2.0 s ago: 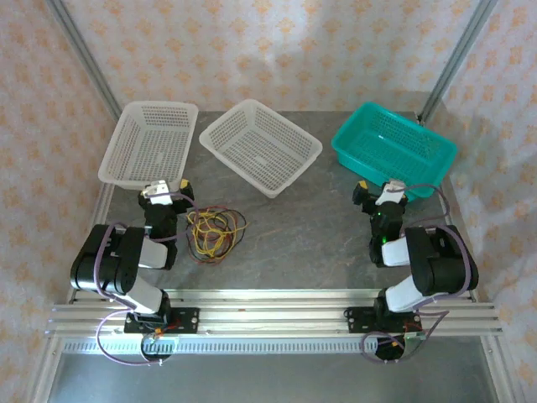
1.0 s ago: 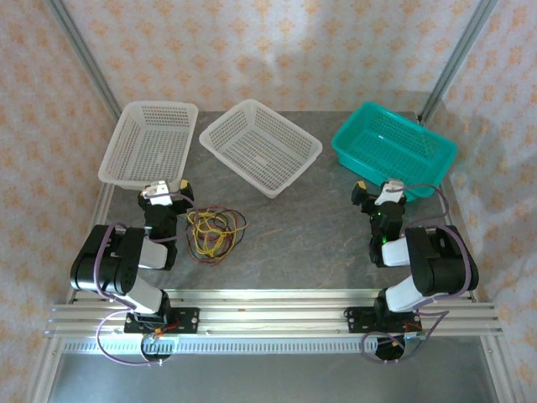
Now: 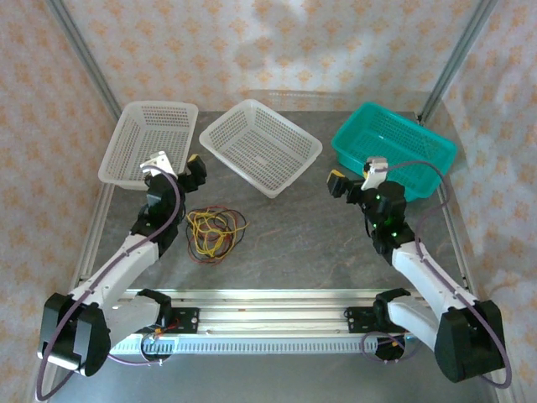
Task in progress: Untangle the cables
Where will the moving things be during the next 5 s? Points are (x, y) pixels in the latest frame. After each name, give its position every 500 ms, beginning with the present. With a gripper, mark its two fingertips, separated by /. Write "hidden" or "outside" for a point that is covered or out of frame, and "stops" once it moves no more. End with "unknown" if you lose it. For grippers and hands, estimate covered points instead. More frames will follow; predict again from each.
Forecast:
white perforated basket: (149, 145) (149, 145) (149, 145) (149, 145) (149, 145) (156, 146) (174, 147) (185, 149) (185, 149) (190, 148) (211, 142)
white perforated basket: (261, 147) (261, 147) (261, 147) (261, 147) (262, 146) (270, 143) (289, 141) (300, 137) stops
teal perforated basket: (394, 150) (394, 150) (394, 150) (394, 150) (394, 150) (394, 150) (397, 149) (401, 143) stops
robot's left gripper: (164, 168)/(193, 157) (155, 157)/(184, 145) (159, 159)/(185, 145) (171, 162)/(194, 148) (174, 163)/(195, 148) (183, 162)/(202, 148) (210, 155)/(229, 145) (217, 153)/(238, 145) (206, 131)/(228, 121) (218, 132)/(239, 123) (246, 127)/(264, 119)
robot's right gripper: (335, 172)/(363, 170) (336, 161)/(362, 169) (274, 160)/(298, 158) (243, 169)/(260, 164) (239, 174)/(252, 169) (241, 169)/(248, 168) (252, 156)/(258, 156) (256, 142)/(267, 144) (279, 139)/(293, 142) (304, 147)/(319, 151) (319, 149)/(334, 154)

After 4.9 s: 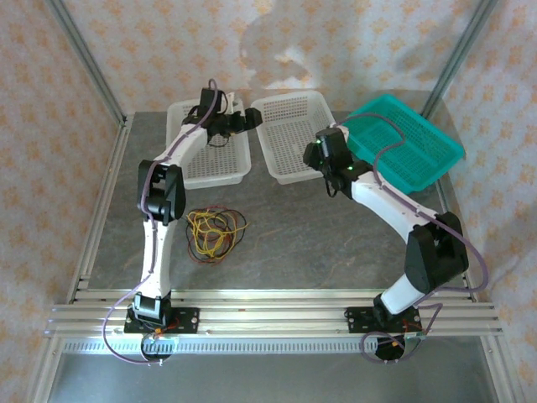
white perforated basket: (209, 143) (222, 141) (222, 141) (222, 141) (211, 141) stops
teal perforated basket: (401, 143) (403, 144) (403, 144) (403, 144) (403, 144) (403, 144) (403, 144) (408, 153) (394, 151) (383, 133) (379, 133)
robot's left gripper: (241, 127)/(260, 119) (256, 123)/(273, 116) (229, 122)/(253, 116) (162, 160)/(189, 148) (187, 153)/(215, 146) (227, 152)/(254, 151) (242, 154)/(268, 155) (244, 155)/(270, 155) (242, 153)/(269, 153) (235, 151)/(261, 148) (223, 147)/(248, 142)
robot's right gripper: (312, 151)/(327, 155) (344, 147)/(359, 155) (340, 144)/(354, 151) (328, 149)/(343, 154) (324, 142)/(340, 147) (366, 139)/(385, 147) (366, 155)/(386, 160) (365, 154)/(374, 156) (352, 143)/(356, 144) (338, 123)/(345, 126) (328, 112)/(346, 121)

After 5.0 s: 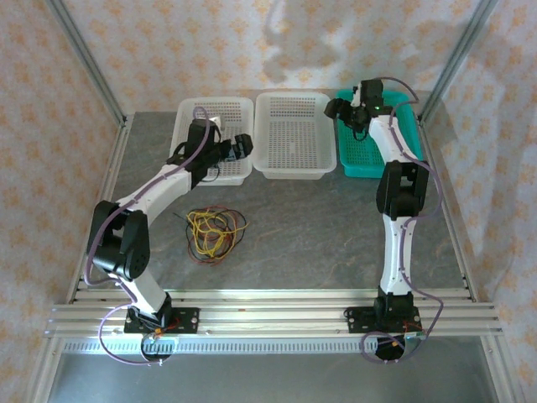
yellow cable: (213, 228) (213, 228) (213, 228) (213, 228) (213, 228) (213, 228) (213, 228) (213, 228) (215, 228) (218, 228) (254, 228)
yellow cable: (209, 232) (209, 232) (209, 232) (209, 232) (209, 232) (209, 232) (209, 232) (209, 232) (210, 232) (213, 232) (247, 229)
yellow cable: (216, 234) (216, 234) (216, 234) (216, 234) (216, 234) (216, 234) (216, 234) (216, 234) (217, 234) (219, 234) (254, 231)
red cable: (212, 234) (212, 234) (212, 234) (212, 234) (212, 234) (212, 234) (212, 234) (212, 234) (213, 234) (214, 234) (251, 230)
black cable: (215, 233) (215, 233) (215, 233) (215, 233) (215, 233) (215, 233) (215, 233) (215, 233) (215, 233) (217, 233) (254, 229)
robot's left gripper: (222, 147)/(247, 141) (227, 140)/(250, 133) (238, 137)/(258, 131) (240, 138)/(261, 132) (211, 140)/(237, 135) (198, 193)/(226, 186) (177, 229)/(201, 213) (176, 239)/(200, 222) (183, 240)/(207, 225) (191, 238)/(216, 226) (228, 226)/(254, 221)
robot's right gripper: (328, 112)/(346, 121) (322, 120)/(343, 130) (318, 123)/(336, 131) (316, 123)/(335, 130) (329, 114)/(353, 122) (279, 166)/(307, 165) (241, 199)/(269, 194) (240, 199)/(267, 194) (245, 197)/(273, 194) (266, 185)/(295, 189) (301, 190)/(328, 200)

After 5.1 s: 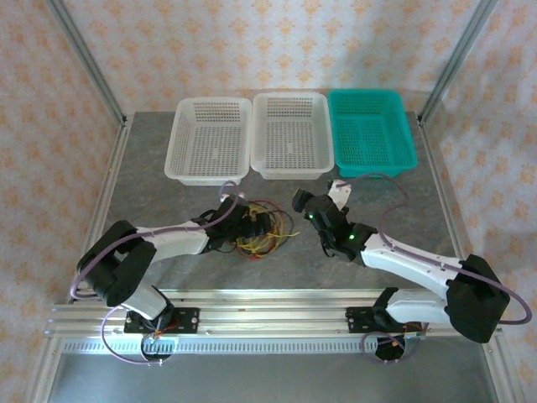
yellow cable: (263, 228) (283, 231) (283, 231) (283, 231) (281, 230) (280, 227) (283, 224) (285, 219) (295, 216) (309, 216) (327, 212)
yellow cable: (255, 228) (273, 229) stops
yellow cable: (263, 230) (281, 230) stops
red cable: (260, 229) (279, 230) stops
black cable: (263, 228) (282, 228) stops
robot's left gripper: (241, 226)/(266, 222) (263, 223)/(287, 219) (243, 214)/(267, 209) (219, 221)/(240, 211) (225, 222)/(245, 213) (231, 223)/(253, 216) (246, 218)/(270, 214) (250, 220)/(275, 218) (244, 223)/(270, 220) stops
robot's right gripper: (304, 192)/(330, 202) (321, 200)/(344, 211) (298, 213)/(318, 215) (271, 213)/(282, 214) (272, 217)/(277, 217) (275, 214)/(275, 214) (281, 207)/(281, 207) (282, 199)/(282, 199) (299, 193)/(299, 193) (313, 193)/(313, 193) (324, 188)/(324, 188)

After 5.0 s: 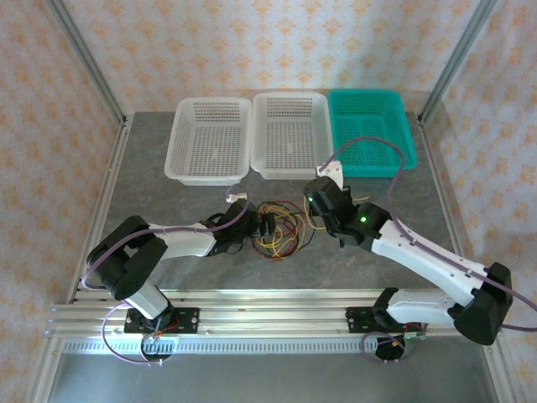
yellow cable: (327, 212) (323, 200) (322, 186) (304, 152) (287, 130) (286, 134) stops
robot's left gripper: (244, 223)/(270, 220) (236, 207)/(263, 204) (231, 181)/(259, 178) (231, 157)/(258, 151) (224, 139)/(249, 131) (236, 141)/(261, 134) (237, 142)/(261, 136) (228, 156)/(255, 153) (232, 198)/(257, 196) (231, 223)/(255, 219) (234, 225)/(257, 221)
robot's right gripper: (324, 188)/(324, 188) (334, 183)/(334, 183) (335, 170)/(335, 170) (312, 129)/(312, 129) (290, 105)/(290, 105) (292, 115)/(293, 116) (286, 111)/(296, 115) (290, 110)/(301, 113) (292, 171)/(301, 172) (279, 223)/(288, 221) (278, 230)/(288, 228)

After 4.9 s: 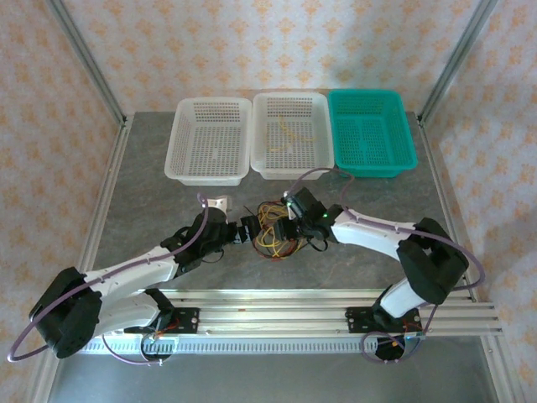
yellow cable: (273, 229) (273, 229) (275, 222) (277, 219) (278, 215) (287, 214) (305, 187) (311, 171) (318, 156) (311, 146) (302, 138)
robot's left gripper: (234, 224)/(257, 221) (234, 225)/(258, 222) (234, 226)/(258, 223) (241, 224)/(264, 223) (240, 221)/(265, 220) (238, 223)/(264, 221) (230, 229)/(256, 227) (227, 209)/(254, 207) (230, 180)/(257, 176) (237, 154)/(264, 149) (247, 142)/(273, 139)
robot's right gripper: (278, 231)/(288, 229) (276, 231)/(283, 230) (279, 224)/(279, 224) (280, 217)/(280, 217) (287, 217)/(287, 217) (297, 212)/(297, 212) (318, 197)/(318, 197) (326, 189)/(326, 189) (326, 172)/(326, 172) (311, 138)/(311, 138) (295, 129)/(295, 129)

